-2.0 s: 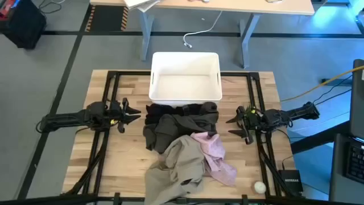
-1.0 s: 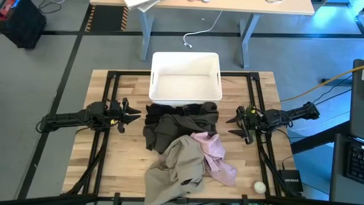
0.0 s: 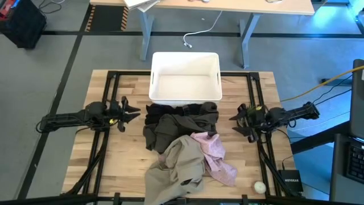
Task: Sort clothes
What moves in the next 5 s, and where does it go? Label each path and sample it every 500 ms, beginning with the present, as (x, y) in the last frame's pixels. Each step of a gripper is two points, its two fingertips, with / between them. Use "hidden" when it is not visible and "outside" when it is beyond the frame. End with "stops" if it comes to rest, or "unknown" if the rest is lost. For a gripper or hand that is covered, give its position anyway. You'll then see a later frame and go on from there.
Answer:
pink shirt: (212, 158) (212, 158) (212, 158) (212, 158) (212, 158) (212, 158) (213, 159) (209, 149) (203, 114) (194, 69) (188, 66)
robot's left gripper: (140, 110)/(140, 114) (116, 90)/(117, 94) (139, 93)/(139, 94) (145, 96)/(145, 96) (147, 99)/(147, 99) stops
robot's right gripper: (232, 128)/(229, 119) (237, 119)/(233, 112) (234, 109)/(234, 108) (209, 137)/(206, 125) (214, 151)/(212, 141) (208, 160)/(205, 149) (204, 145)/(204, 145) (206, 131)/(206, 130) (208, 92)/(208, 91) (212, 25)/(213, 24) (187, 45)/(189, 43)

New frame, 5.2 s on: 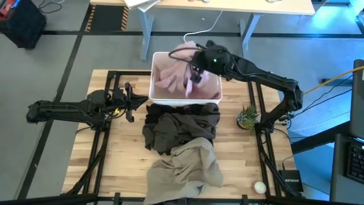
pink shirt: (187, 76) (186, 82) stops
beige garment: (184, 171) (184, 171) (184, 171) (184, 172) (187, 175) (187, 175) (188, 171) (182, 171) (172, 142) (167, 79) (179, 74)
robot's right gripper: (190, 60)/(192, 55) (207, 92)/(208, 82) (205, 141)/(203, 131) (198, 154)/(195, 143) (204, 163)/(201, 152) (200, 169)/(197, 158) (200, 155)/(200, 150) (191, 158)/(191, 157) (180, 128)/(180, 127) (193, 51)/(194, 50) (188, 56)/(190, 53)

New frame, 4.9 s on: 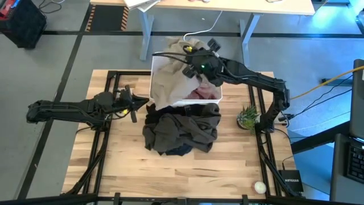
beige garment: (177, 73) (182, 77) stops
dark grey garment: (182, 131) (182, 131) (182, 131) (182, 131) (180, 128) (178, 123) (180, 94) (187, 81) (187, 92) (187, 96) (187, 96)
navy shorts with white drawstring: (176, 144) (176, 144) (176, 144) (176, 144) (176, 145) (176, 146) (171, 160) stops
robot's left gripper: (149, 99)/(149, 100) (149, 98)/(149, 98) (149, 98)/(149, 99) (150, 101)/(150, 102) (149, 99)/(149, 100) (149, 99)/(149, 100) (149, 98)/(149, 99) (149, 96)/(149, 97) (149, 94)/(149, 94) stops
robot's right gripper: (193, 51)/(194, 49) (190, 62)/(196, 55) (185, 124)/(186, 115) (174, 127)/(177, 114) (176, 131)/(177, 124) (175, 109)/(175, 107) (184, 41)/(185, 40) (194, 15)/(195, 13) (181, 60)/(182, 59) (183, 52)/(190, 43) (195, 91)/(198, 79)

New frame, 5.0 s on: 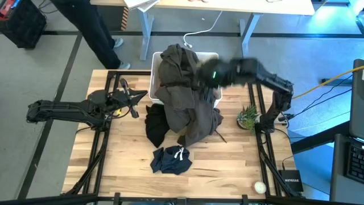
dark grey garment: (187, 96) (186, 95) (184, 94) (180, 92) (178, 90) (177, 85) (179, 76) (182, 79) (184, 79) (186, 79) (188, 79)
robot's left gripper: (147, 91)/(147, 92) (142, 82)/(143, 83) (140, 77)/(140, 78) stops
robot's right gripper: (195, 91)/(198, 79) (211, 126)/(214, 115) (193, 132)/(195, 121) (180, 125)/(178, 115) (179, 109)/(179, 106) (179, 84)/(179, 84) (200, 52)/(202, 51) (204, 63)/(210, 56) (187, 79)/(191, 69) (196, 81)/(199, 73) (196, 85)/(200, 75)

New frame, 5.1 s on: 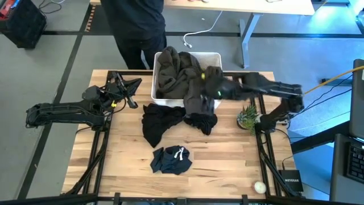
black garment with white tag: (201, 120) (201, 120) (200, 121) (197, 125) (193, 114) (191, 82) (196, 80) (202, 78) stops
robot's right gripper: (196, 96)/(200, 85) (201, 131)/(201, 122) (203, 125)/(205, 117) (202, 133)/(202, 132) (198, 122)/(198, 122) (200, 74)/(201, 72) (201, 70)/(208, 61) (180, 121)/(180, 110) (168, 124)/(169, 115) (170, 122)/(169, 119) (170, 112)/(170, 112)

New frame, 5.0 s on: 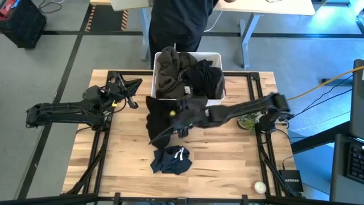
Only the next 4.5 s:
black garment: (163, 119) (178, 83) (180, 69) (180, 73) stops
navy shorts with white drawstring: (171, 160) (171, 160) (171, 160) (171, 160) (171, 160) (171, 160) (170, 156) (170, 150) (171, 123) (172, 95)
robot's right gripper: (169, 115)/(169, 114) (190, 56)/(191, 55) (191, 50)/(192, 49) (194, 65)/(198, 58) (186, 122)/(185, 109) (181, 161)/(178, 150) (178, 153)/(176, 146) (178, 146)/(178, 144) (180, 118)/(180, 117) (191, 69)/(191, 68)

